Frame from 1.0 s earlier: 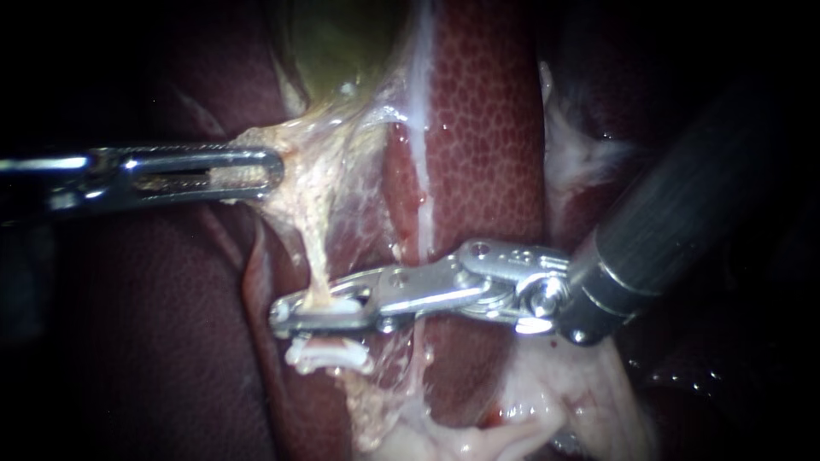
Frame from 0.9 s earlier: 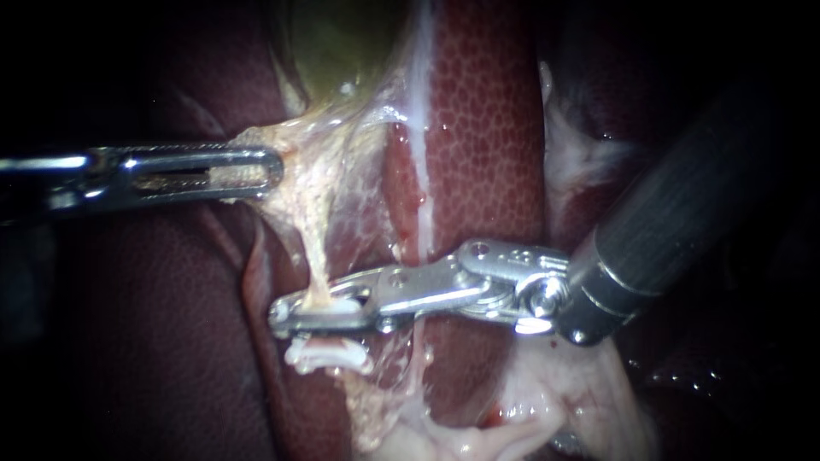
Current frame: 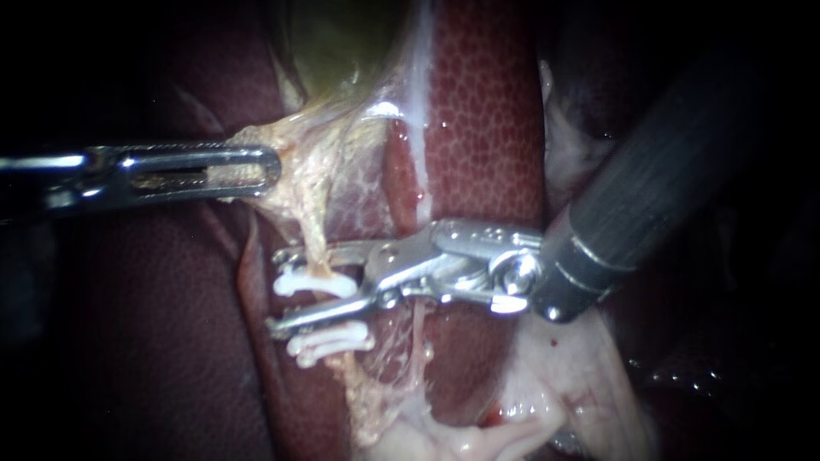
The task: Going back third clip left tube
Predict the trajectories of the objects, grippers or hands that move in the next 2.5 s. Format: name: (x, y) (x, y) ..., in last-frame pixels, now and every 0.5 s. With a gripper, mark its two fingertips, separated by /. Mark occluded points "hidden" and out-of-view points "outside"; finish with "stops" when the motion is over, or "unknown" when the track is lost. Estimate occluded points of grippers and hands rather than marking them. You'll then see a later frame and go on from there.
white surgical clip: (314, 284) (316, 287) (315, 289) (325, 289) (334, 288) (340, 288)
pale gallbladder duct: (318, 261) (316, 264) (316, 265) (326, 265) (335, 265) (341, 265)
left gripper: (279, 163)/(275, 175) (278, 164)/(274, 177) (277, 164)/(273, 177) (288, 164)/(284, 177) (299, 165)/(296, 178) (306, 165)/(302, 178)
right gripper: (277, 257)/(270, 329) (325, 243)/(316, 315) (414, 230)/(418, 307) (441, 224)/(448, 305) (469, 218)/(479, 302) (486, 214)/(497, 301)

